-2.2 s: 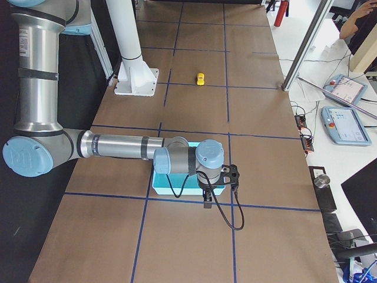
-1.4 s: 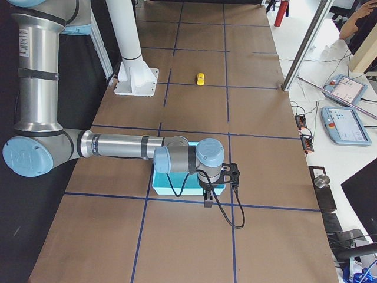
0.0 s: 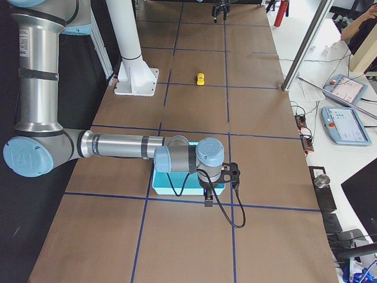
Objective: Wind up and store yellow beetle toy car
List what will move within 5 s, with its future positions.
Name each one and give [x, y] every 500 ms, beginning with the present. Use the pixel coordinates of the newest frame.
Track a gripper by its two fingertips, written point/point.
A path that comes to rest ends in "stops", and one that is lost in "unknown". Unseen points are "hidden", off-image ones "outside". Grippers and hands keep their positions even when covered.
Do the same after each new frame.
robot's left gripper: [226, 19]/[217, 22] [217, 40]/[206, 41] [219, 54]/[206, 55] [216, 64]/[202, 64] [212, 69]/[198, 68] [211, 74]/[198, 73] [210, 78]/[197, 77] [208, 79]/[195, 78] [205, 80]/[193, 79] [203, 80]/[196, 80] [208, 77]/[201, 77]
robot's right gripper: [208, 181]/[208, 202] [208, 181]/[209, 202] [209, 178]/[211, 199] [210, 171]/[213, 192] [206, 172]/[208, 193] [203, 177]/[203, 198] stops

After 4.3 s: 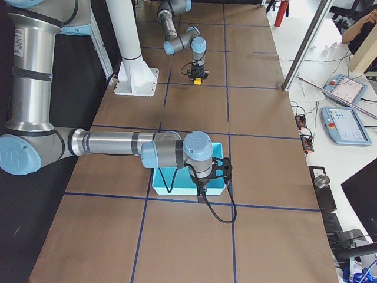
yellow beetle toy car: [198, 79] [202, 77] [205, 74] [207, 77] stops
robot's left gripper: [203, 81]/[195, 80] [205, 79]/[198, 78] [210, 77]/[203, 76] [213, 80]/[205, 80] stops
robot's right gripper: [202, 177]/[203, 198] [202, 177]/[203, 198] [203, 176]/[204, 198] [205, 174]/[206, 195] [205, 173]/[206, 194] [204, 175]/[205, 196] [200, 180]/[199, 201] stops

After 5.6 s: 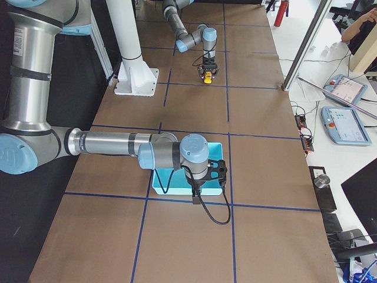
yellow beetle toy car: [208, 77] [208, 76] [207, 75] [207, 74] [207, 73] [207, 74] [205, 80] [203, 95] [200, 115] [200, 120] hidden
robot's left gripper: [212, 80]/[205, 80] [212, 79]/[205, 79] [212, 78]/[205, 78] [211, 77]/[205, 77] [211, 76]/[205, 76] [211, 75]/[204, 75] [215, 72]/[203, 72] [216, 70]/[204, 70] [216, 69]/[204, 69] [219, 60]/[207, 61] [231, 37]/[219, 41]

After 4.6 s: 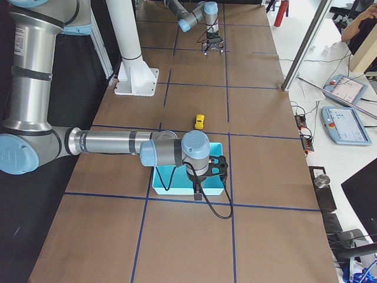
robot's left gripper: [222, 55]/[209, 57] [234, 31]/[222, 36] [243, 11]/[233, 17] [238, 5]/[231, 12] outside/[225, 3] outside stops
robot's right gripper: [198, 175]/[198, 196] [198, 175]/[199, 195] [199, 169]/[200, 189] [199, 154]/[203, 173] [201, 139]/[208, 155] [200, 122]/[211, 134] [190, 108]/[203, 116] [188, 111]/[202, 114] [190, 115]/[205, 117] [193, 115]/[208, 117] [194, 118]/[208, 120]

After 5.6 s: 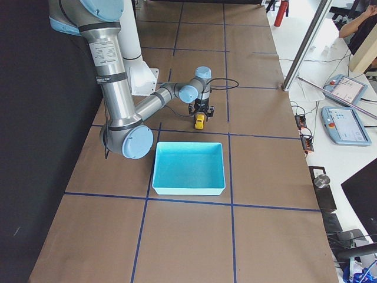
yellow beetle toy car: [200, 121] [201, 119] [201, 122] [199, 137] [192, 156] [190, 163] [188, 169] [188, 171] stops
robot's right gripper: [194, 119]/[207, 121] [197, 119]/[204, 119] [199, 117]/[206, 118] [195, 135]/[204, 134] [186, 154]/[195, 154] [188, 166]/[196, 166] [184, 168]/[192, 168] [183, 169]/[191, 169] [184, 169]/[192, 170] [180, 166]/[196, 166] [182, 163]/[200, 166]

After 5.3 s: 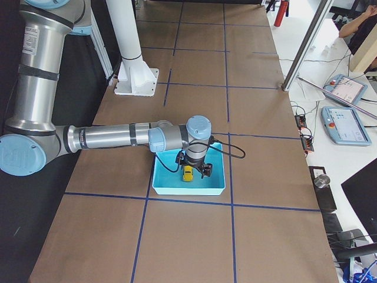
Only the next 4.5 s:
robot's right gripper: [183, 168]/[201, 176] [180, 179]/[192, 197] [184, 183]/[182, 206] [185, 187]/[179, 209] [183, 194]/[176, 215] [189, 189]/[183, 210] stops

